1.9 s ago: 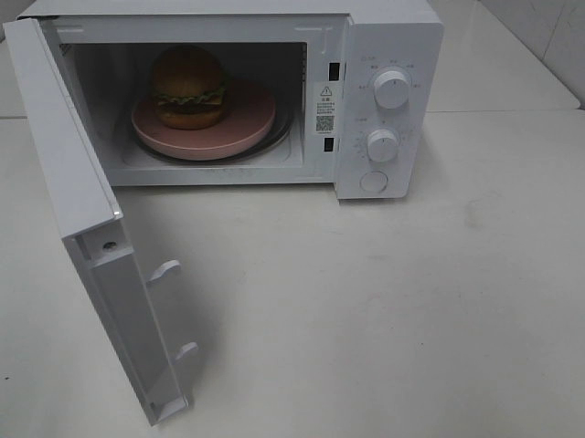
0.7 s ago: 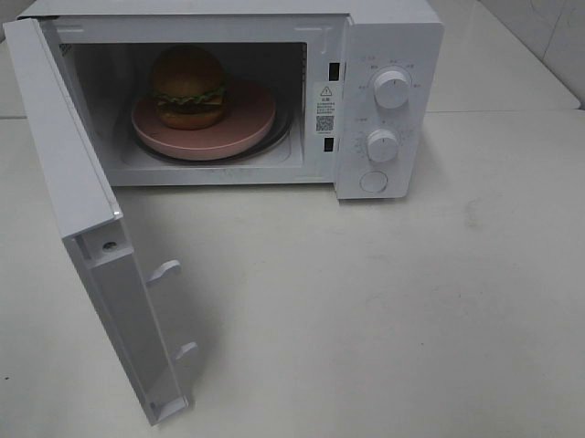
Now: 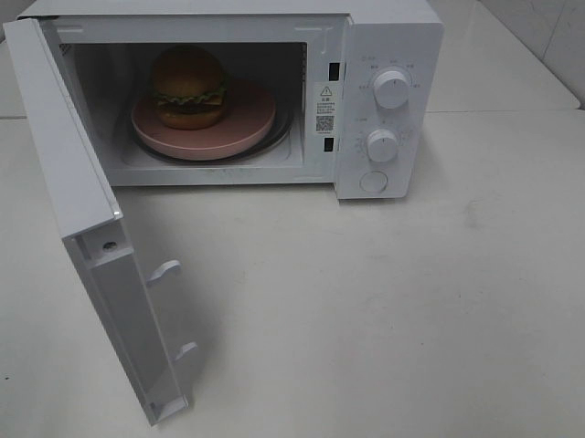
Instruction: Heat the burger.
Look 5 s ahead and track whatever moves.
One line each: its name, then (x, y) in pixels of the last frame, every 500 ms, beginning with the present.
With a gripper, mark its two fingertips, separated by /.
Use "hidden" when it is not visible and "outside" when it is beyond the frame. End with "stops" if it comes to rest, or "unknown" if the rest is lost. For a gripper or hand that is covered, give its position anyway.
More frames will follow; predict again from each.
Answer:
white microwave door: (94, 210) (94, 210) (94, 210) (94, 210) (94, 210) (94, 210) (104, 206) (142, 182) (164, 157) (182, 132) (194, 114)
left gripper: outside outside outside outside outside outside (65, 176)/(55, 172) (111, 174)/(100, 169) (158, 143)/(147, 140) (202, 105)/(191, 103) (246, 79)/(235, 78)

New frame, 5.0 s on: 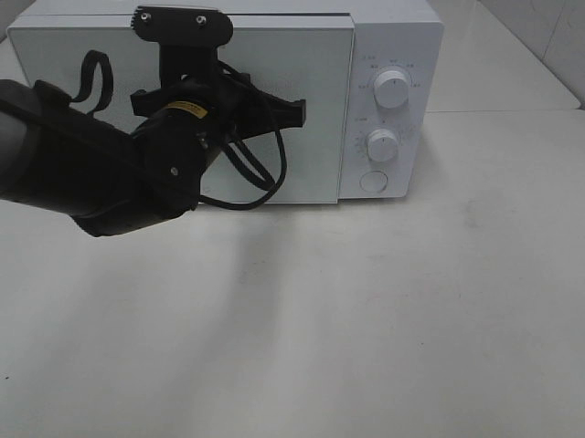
left gripper: (246, 79)/(235, 78) (269, 94)/(255, 87) (292, 121)/(273, 107) (295, 192)/(260, 164) (217, 219)/(151, 206) (101, 219)/(43, 215) outside outside outside outside outside

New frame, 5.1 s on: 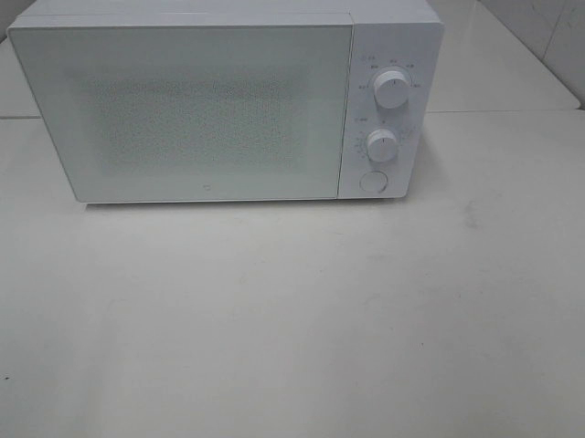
right gripper: outside outside outside outside outside (561, 78)/(583, 73) (535, 79)/(578, 74) (495, 80)/(565, 75) (481, 105)/(558, 101) (455, 124)/(535, 122) (417, 152)/(497, 153)

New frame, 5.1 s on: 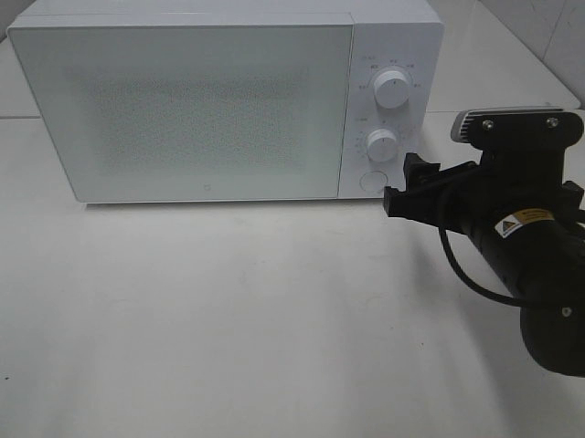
right gripper: (409, 158)/(489, 160) (387, 152)/(461, 155) (362, 142)/(433, 144) (352, 141)/(419, 143) (351, 138)/(416, 141) (366, 141)/(398, 143) (366, 140)/(398, 145) (370, 136)/(395, 153) (375, 132)/(390, 158) (382, 130)/(383, 160) (387, 130)/(376, 161)

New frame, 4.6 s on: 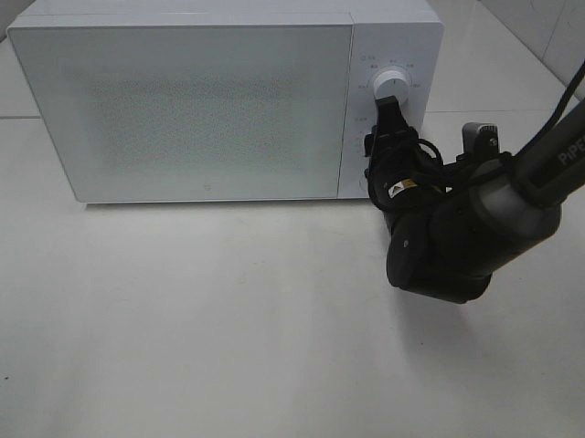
right gripper: (383, 130)/(381, 161) (388, 130)/(375, 161) (390, 130)/(373, 161) (388, 129)/(373, 162) (388, 128)/(378, 172) (391, 128)/(389, 186) (377, 148)/(369, 179) (392, 235)/(371, 265) (458, 234)/(435, 276) (521, 228)/(505, 285) outside

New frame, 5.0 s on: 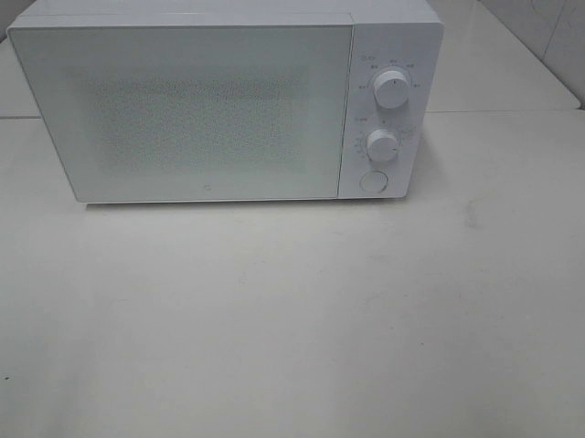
right gripper: outside outside outside outside outside outside outside outside (497, 100)/(576, 96) (451, 136)/(531, 133) (403, 177)/(485, 180)

